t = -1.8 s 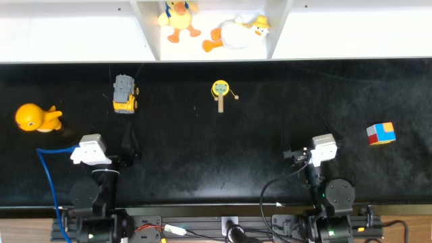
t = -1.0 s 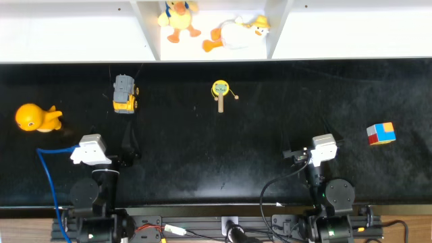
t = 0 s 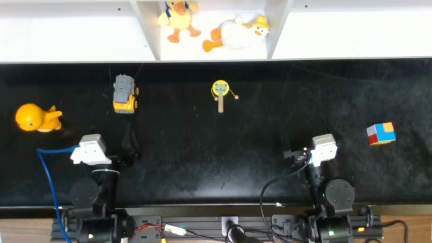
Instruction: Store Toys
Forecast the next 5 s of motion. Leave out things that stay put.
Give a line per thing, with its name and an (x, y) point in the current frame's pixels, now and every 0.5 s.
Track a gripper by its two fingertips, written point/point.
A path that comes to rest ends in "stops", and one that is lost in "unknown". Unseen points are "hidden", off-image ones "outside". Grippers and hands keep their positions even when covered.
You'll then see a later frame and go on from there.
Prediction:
orange dinosaur toy: (38, 118) (38, 118) (38, 118) (38, 118) (38, 118) (38, 118) (38, 118) (37, 118) (35, 118) (35, 92) (34, 60)
robot's left gripper: (97, 126)/(130, 123) (96, 126)/(129, 122) (76, 128)/(112, 118) outside/(31, 65) outside outside/(24, 120) (8, 134)/(45, 128) (15, 126)/(45, 122) (22, 122)/(36, 120) (21, 116)/(25, 115) (24, 64)/(27, 64)

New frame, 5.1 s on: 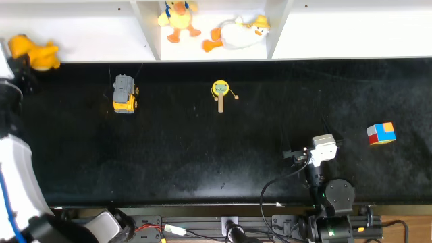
orange dinosaur toy: (34, 53) (49, 38) (46, 31) (48, 28) (42, 28) (41, 30) stops
robot's left gripper: (23, 56)/(26, 56) (38, 39)/(40, 39) (36, 32)/(38, 32) (39, 30)/(41, 29) (32, 29)/(35, 29) (33, 31)/(35, 31) (28, 29)/(38, 28) (14, 30)/(50, 24) (13, 37)/(52, 30) (28, 68)/(70, 62) (93, 87)/(128, 87)

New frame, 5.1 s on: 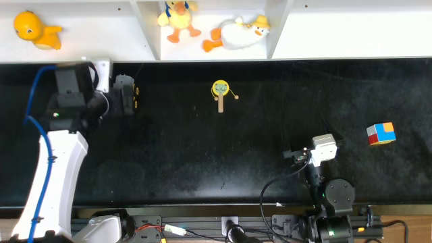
yellow and grey toy truck: (125, 95) (125, 95) (125, 95) (124, 94) (116, 84) (107, 72) (114, 47) (113, 34) (115, 34) stops
robot's left gripper: (97, 92)/(131, 92) (106, 102)/(137, 100) (113, 103)/(138, 101) (116, 102)/(135, 100) (113, 106)/(132, 104) (99, 82)/(120, 80) (106, 56)/(126, 54) (104, 42)/(125, 41) (106, 42)/(127, 42) (99, 42)/(132, 40) (89, 79)/(129, 79)

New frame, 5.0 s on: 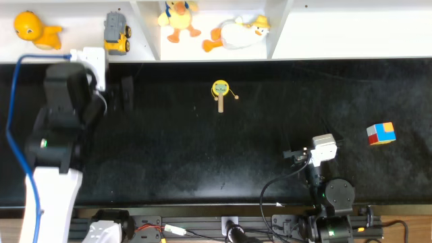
robot's left gripper: (89, 79)/(129, 79) (92, 108)/(133, 111) (91, 98)/(130, 98) (88, 121)/(123, 116) (93, 126)/(127, 121) stops
robot's right gripper: (283, 126)/(320, 118) (283, 126)/(320, 118) (283, 126)/(320, 118) (283, 126)/(320, 118) (283, 126)/(320, 118) (283, 126)/(320, 118) (283, 126)/(320, 118) (281, 126)/(316, 119) (278, 128)/(300, 125) (269, 114)/(301, 113) (222, 104)/(254, 93)

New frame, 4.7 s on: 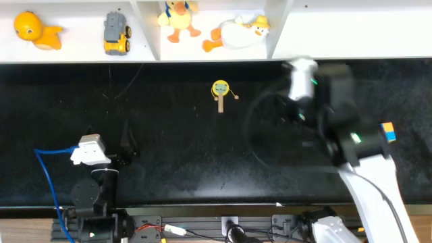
yellow rattle drum: (221, 95) (221, 95) (221, 95) (221, 95) (221, 95) (221, 95) hidden hidden (314, 57) (314, 41) (311, 30)
robot's right gripper: (252, 100)/(286, 94) (216, 110)/(246, 100) (208, 105)/(238, 100) (201, 109)/(228, 105) (213, 107)/(224, 105) (217, 106)/(221, 106) (222, 111)/(226, 110) (264, 94)/(269, 94) (318, 83)/(322, 84) (311, 62)/(315, 62) (308, 42)/(312, 41)

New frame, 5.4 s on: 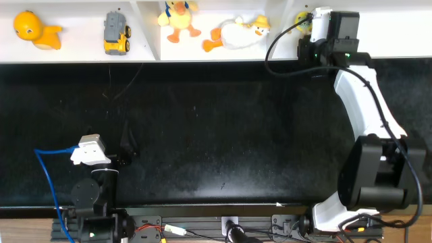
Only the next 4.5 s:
robot's right gripper: (302, 43)/(306, 42) (293, 42)/(314, 39) (301, 47)/(334, 54) (336, 60)/(369, 80) (386, 102)/(396, 136) (381, 117)/(395, 147) (382, 121)/(396, 147) (374, 124)/(389, 151) (377, 129)/(386, 146) (377, 134)/(385, 147)

